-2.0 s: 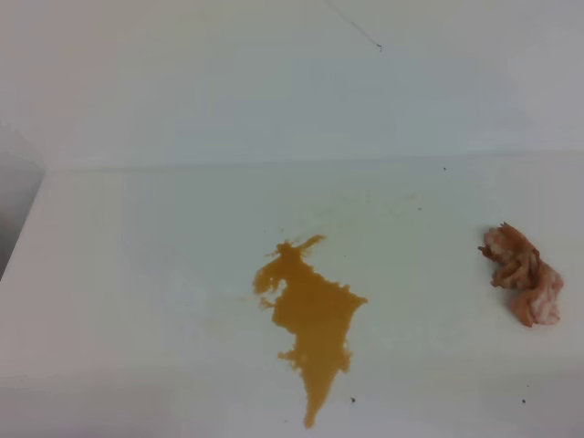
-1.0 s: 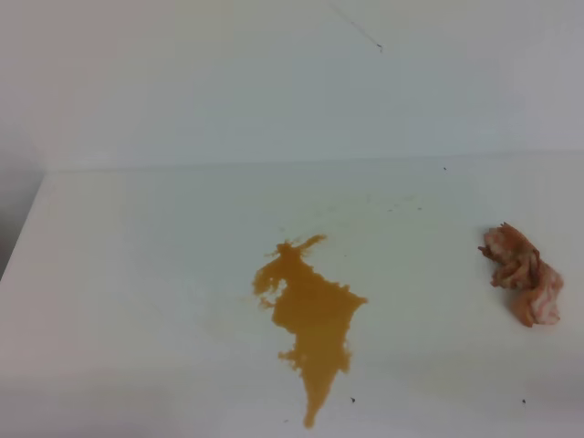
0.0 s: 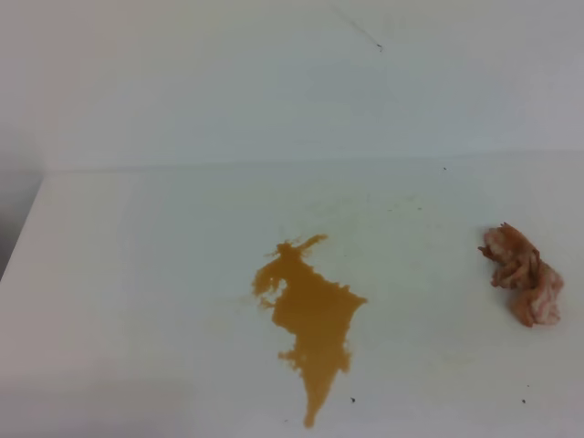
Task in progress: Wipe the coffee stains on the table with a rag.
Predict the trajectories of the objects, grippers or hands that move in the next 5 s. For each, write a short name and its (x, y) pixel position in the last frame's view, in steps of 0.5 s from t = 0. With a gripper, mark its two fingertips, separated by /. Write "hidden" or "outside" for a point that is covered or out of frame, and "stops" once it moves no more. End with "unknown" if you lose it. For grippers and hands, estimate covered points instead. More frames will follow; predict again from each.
pink stained rag: (522, 275) (522, 275) (522, 275) (522, 275) (522, 275) (522, 274) (502, 251) (365, 259) (300, 395) (306, 392) (321, 349)
robot's right gripper: outside outside outside (550, 236)/(577, 235) (501, 258)/(566, 240) (505, 277)/(553, 255) (502, 236)/(507, 234) (369, 242)/(371, 240) (311, 401)/(311, 395) (310, 431)/(311, 426) (336, 352)/(337, 348)

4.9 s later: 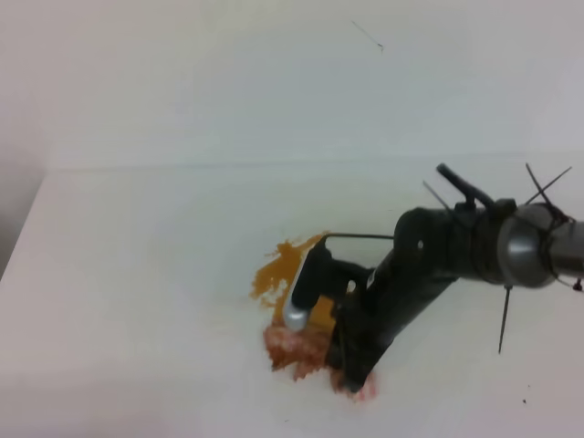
pink stained rag: (319, 359) (304, 318) (271, 305) (268, 293) (319, 273) (350, 271) (317, 308) (305, 326) (365, 297) (316, 287) (257, 287)
robot's right gripper: (333, 365)/(333, 361) (320, 312)/(321, 309) (256, 273)/(257, 271) (283, 302)/(285, 299) (343, 275)/(345, 273) (351, 258)/(353, 255) (317, 297)/(319, 294) (334, 320)/(336, 317) (394, 292)/(397, 290) (364, 251)/(367, 249) (265, 297)/(267, 295)

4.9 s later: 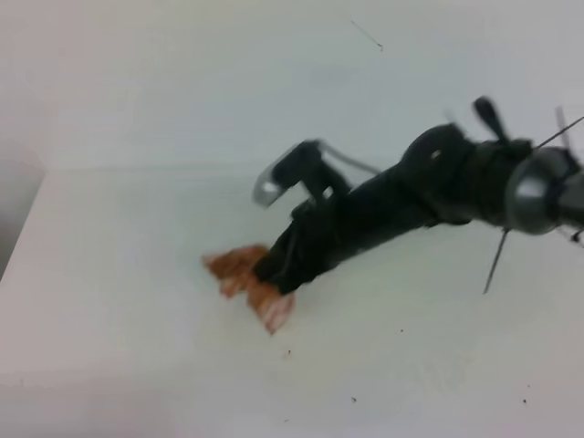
pink stained rag: (253, 283) (276, 306) (281, 231) (267, 242) (317, 234) (382, 245) (446, 264) (484, 275) stops
robot's right gripper: (273, 276)/(275, 274) (303, 297)/(305, 295) (296, 210)/(299, 207) (276, 221)/(278, 219) (339, 235)/(341, 234) (409, 204)/(411, 201) (504, 222)/(509, 220) (482, 240)/(539, 219) (522, 179)/(575, 155) outside outside

